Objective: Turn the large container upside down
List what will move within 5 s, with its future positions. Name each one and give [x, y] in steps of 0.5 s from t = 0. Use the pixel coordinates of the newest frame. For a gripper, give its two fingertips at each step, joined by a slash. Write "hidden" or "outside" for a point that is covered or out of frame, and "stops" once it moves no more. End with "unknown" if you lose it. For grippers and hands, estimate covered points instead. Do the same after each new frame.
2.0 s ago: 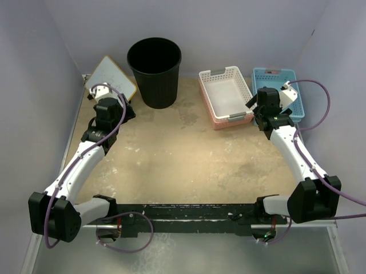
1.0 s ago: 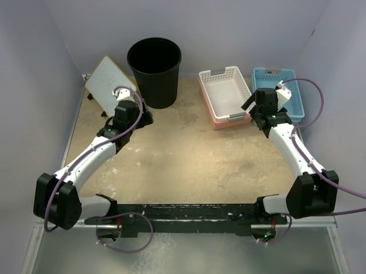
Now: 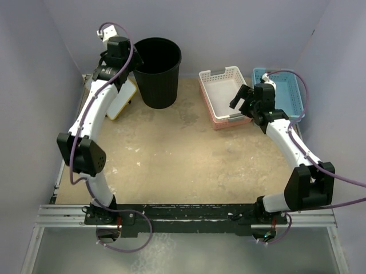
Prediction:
large black bin: [155, 72] [166, 72] [171, 95] [175, 96] [176, 96] [176, 96] [170, 100] [167, 104] [163, 112] [176, 124] [178, 127]
robot's left gripper: [122, 66]/[137, 59] [141, 75]/[143, 74] [145, 94]/[147, 94] [132, 76]/[147, 73] [180, 75]/[195, 79] [194, 98]/[198, 101] [193, 102]/[196, 103] [191, 101]/[193, 101] [161, 100]/[162, 99] [153, 113]/[157, 111] [141, 122]/[155, 118]
robot's right gripper: [232, 103]/[249, 111] [232, 105]/[249, 114] [229, 107]/[245, 116] [229, 107]/[246, 115] [231, 107]/[248, 115] [231, 107]/[248, 115] [231, 106]/[248, 115] [231, 106]/[247, 115] [229, 106]/[246, 115] [229, 104]/[246, 112] [207, 109]/[222, 112]

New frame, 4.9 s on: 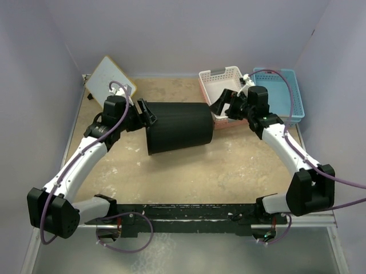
large black bin: [178, 127] [175, 129] [174, 130] [173, 128] [170, 127] [173, 114] [174, 115] [174, 97] [174, 90] [168, 84] [161, 78]
robot's left gripper: [142, 122]/[156, 118] [137, 122]/[151, 119] [141, 121]/[146, 121] [142, 121]/[145, 120] [140, 119]/[142, 119] [138, 122]/[140, 121] [148, 123]/[148, 123] [148, 123]/[149, 123] [147, 123]/[153, 122] stops
robot's right gripper: [210, 108]/[225, 111] [199, 115]/[211, 119] [198, 115]/[210, 119] [199, 115]/[205, 117] [202, 112]/[203, 113] [197, 97]/[198, 98] [174, 110]/[175, 109] [167, 103]/[173, 101] [193, 104]/[208, 102] [171, 100]/[184, 99] [181, 93]/[197, 89]

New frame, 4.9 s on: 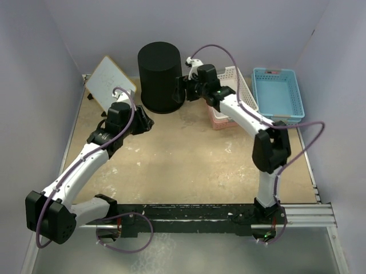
white perforated basket: [230, 94] [227, 95] [224, 96] [224, 96] [223, 92] [221, 81] [184, 113] [141, 144] [146, 147] [150, 148] [154, 151]
pink perforated basket: [225, 102] [225, 103] [224, 103] [224, 103] [220, 102] [215, 105] stops
robot's left gripper: [146, 123]/[153, 122] [145, 121]/[155, 119] [146, 122]/[156, 120] [146, 122]/[156, 120] [146, 122]/[156, 120] [144, 120]/[154, 119] [111, 90]/[122, 87] [104, 82]/[114, 78] [107, 81]/[118, 77] [112, 85]/[122, 81] [118, 91]/[128, 88]
robot's right gripper: [174, 96]/[189, 92] [210, 103]/[220, 102] [210, 102]/[220, 101] [206, 103]/[212, 102] [211, 99]/[211, 99] [216, 83]/[217, 83] [189, 122]/[190, 122] [149, 143]/[149, 143] [150, 146]/[150, 146] [168, 133]/[170, 136] [178, 139]/[187, 141]

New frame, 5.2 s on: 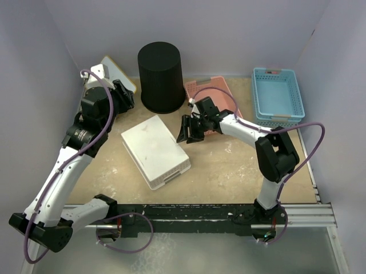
white perforated basket: [156, 152] [126, 160] [114, 162] [114, 162] [106, 163] [95, 165] stops
pink perforated basket: [213, 106] [213, 106] [213, 106] [213, 106] [218, 100] [194, 134] [181, 142] [173, 144] [174, 143] [172, 142] [152, 149]
robot's left gripper: [122, 95]/[132, 92] [119, 96]/[129, 93] [135, 106]/[145, 104] [151, 146]/[160, 145] [127, 145]/[135, 143] [112, 127]/[119, 123] [113, 118]/[120, 114] [114, 118]/[121, 114] [114, 117]/[122, 112] [114, 115]/[121, 110] [114, 114]/[122, 109]
robot's right gripper: [177, 142]/[186, 143] [131, 161]/[138, 158] [185, 119]/[198, 117] [193, 121]/[197, 120] [202, 113]/[203, 113] [191, 145]/[191, 145] [177, 144]/[177, 144] [187, 141]/[186, 142] [192, 137]/[192, 147] [194, 136]/[206, 143] [167, 153]/[179, 153]

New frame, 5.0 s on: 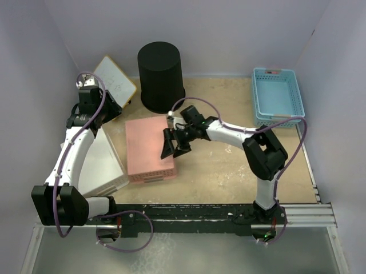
pink perforated basket: [150, 150] [144, 152] [144, 152] [144, 153] [140, 153] stops
blue perforated basket: [277, 95] [277, 95] [278, 95] [280, 92] [291, 76] [258, 81] [204, 113] [194, 131] [203, 134] [192, 143] [193, 143]
blue perforated basket: [276, 100] [276, 100] [276, 100] [275, 101] [265, 103] stops
robot's left gripper: [114, 113]/[122, 109] [145, 115]/[154, 114] [184, 138]/[192, 140] [176, 145]/[184, 148] [167, 139]/[175, 141] [166, 130]/[175, 131] [154, 111]/[164, 110] [151, 106]/[161, 105] [151, 106]/[161, 105] [153, 107]/[162, 106] [161, 111]/[170, 111]
robot's right gripper: [163, 156]/[174, 156] [204, 119]/[221, 119] [246, 93]/[264, 96] [259, 96]/[260, 96] [272, 75]/[272, 75] [254, 73]/[254, 73] [211, 112]/[211, 112] [196, 129]/[196, 129] [219, 127]/[219, 128] [224, 139]/[231, 145] [244, 98]/[257, 104]

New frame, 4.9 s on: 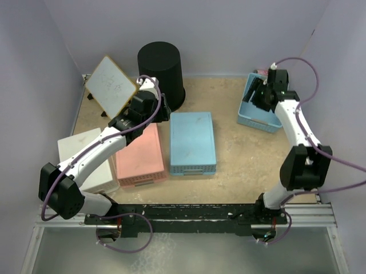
blue perforated basket: [264, 103] [265, 102] [260, 85] [227, 84] [225, 96] [235, 101] [247, 107] stops
robot's left gripper: [160, 111]/[170, 111] [164, 113]/[174, 113] [164, 115]/[174, 115] [163, 115]/[172, 116] [162, 117]/[172, 117] [162, 117]/[172, 117] [160, 116]/[171, 116] [148, 109]/[163, 108] [126, 109]/[146, 104] [117, 108]/[137, 101] [115, 109]/[136, 101]
robot's right gripper: [244, 100]/[256, 106] [240, 106]/[244, 107] [241, 84]/[241, 84] [217, 84]/[217, 84] [228, 89]/[228, 90] [251, 98]/[250, 106] [278, 97]/[287, 108] [247, 85]/[266, 89] [253, 97]/[275, 102] [266, 102]/[286, 111] [269, 100]/[289, 110]

